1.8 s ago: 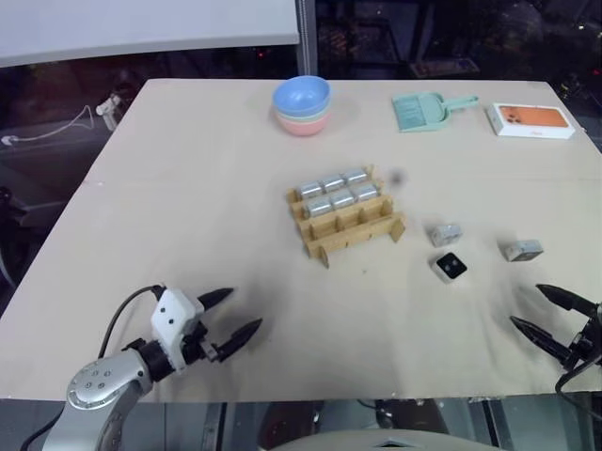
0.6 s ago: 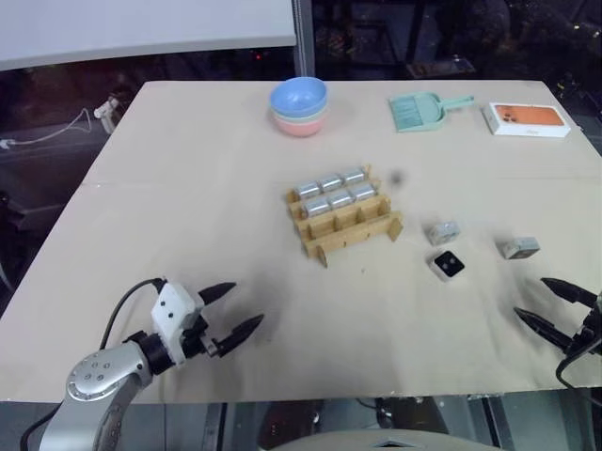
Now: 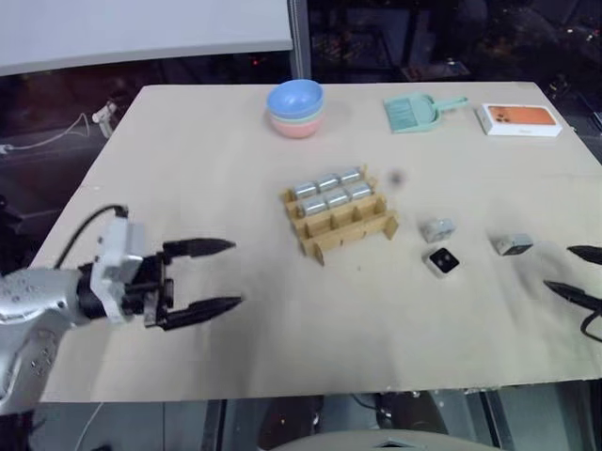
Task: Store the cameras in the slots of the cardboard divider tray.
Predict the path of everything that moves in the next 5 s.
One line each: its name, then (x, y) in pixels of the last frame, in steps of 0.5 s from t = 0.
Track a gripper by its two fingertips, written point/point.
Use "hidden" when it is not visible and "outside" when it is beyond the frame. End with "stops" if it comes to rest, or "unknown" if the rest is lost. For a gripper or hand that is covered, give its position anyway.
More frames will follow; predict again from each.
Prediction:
small silver action camera: (514, 244) (507, 240) (506, 238) (470, 210) (369, 196) (311, 212) (306, 225) (308, 226) stops
small silver action camera: (442, 262) (435, 259) stops
small silver action camera: (438, 230) (431, 227) (431, 227) (427, 225) (428, 224) (426, 224) (422, 223) (425, 224) stops
left gripper: (236, 244)/(244, 299) (255, 241)/(251, 301) (259, 242)/(257, 302) (248, 235)/(249, 294) (208, 229)/(217, 283) (175, 237)/(194, 287) (163, 245)/(187, 294) (166, 237)/(191, 286) (199, 218)/(220, 269) (232, 205)/(244, 257) (239, 202)/(248, 253)
right gripper: (543, 281)/(566, 248) (518, 257)/(528, 218) (499, 248)/(510, 227) (460, 217)/(469, 202) (360, 206)/(367, 185) (304, 223)/(308, 200) (302, 234)/(303, 213) (308, 223)/(301, 196) (367, 218)/(363, 185) (419, 244)/(433, 219) (424, 266)/(442, 246)

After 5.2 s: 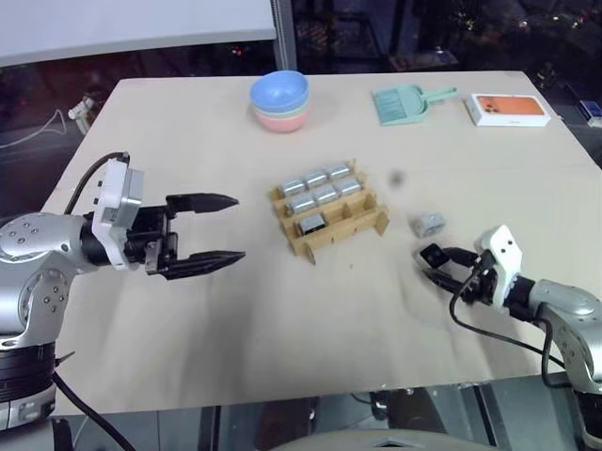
small silver action camera: (434, 257) (429, 256) (388, 233) (329, 241) (326, 245) (325, 241) (329, 216) (336, 192) (343, 197) (340, 206) (344, 213)
left gripper: (239, 202)/(246, 254) (240, 201)/(246, 252) (297, 207)/(311, 242) (333, 223)/(343, 254) (331, 235)/(338, 252) (331, 232)/(335, 240) (336, 207)/(338, 217) (344, 185)/(344, 197) (349, 191)/(349, 203) (347, 201)/(345, 211) (350, 204)/(350, 220)
right gripper: (421, 270)/(437, 250) (420, 268)/(435, 251) (385, 250)/(393, 222) (330, 259)/(331, 226) (328, 262)/(327, 228) (341, 266)/(346, 224) (409, 282)/(422, 230) (481, 306)/(493, 253) (487, 306)/(503, 252) (488, 298)/(505, 246) (488, 297)/(506, 244)

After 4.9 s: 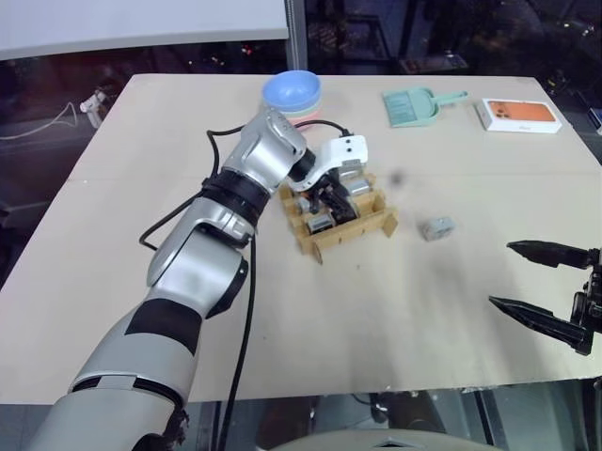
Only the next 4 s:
small silver action camera: (320, 225) (320, 223) (314, 223) (314, 224) (315, 224) (312, 224) (308, 224) stops
small silver action camera: (343, 212) (345, 213) (339, 213) (339, 214) (340, 213) (337, 213) (334, 214) stops
small silver action camera: (438, 228) (436, 226) (430, 225) (430, 225) (432, 225) (423, 218) (384, 192) (362, 197) (355, 204)
left gripper: (350, 206)/(349, 217) (351, 196)/(356, 229) (319, 174)/(320, 215) (266, 198)/(273, 248) (247, 216)/(261, 266) (249, 219)/(264, 269) (247, 215)/(262, 265) (233, 206)/(253, 255) (226, 207)/(247, 255)
right gripper: (488, 297)/(506, 244) (487, 296)/(505, 243) (465, 273)/(483, 226) (448, 244)/(452, 201) (437, 244)/(430, 206) (425, 231)/(420, 208) (382, 200)/(377, 184) (361, 205)/(354, 189) (360, 214)/(346, 177)

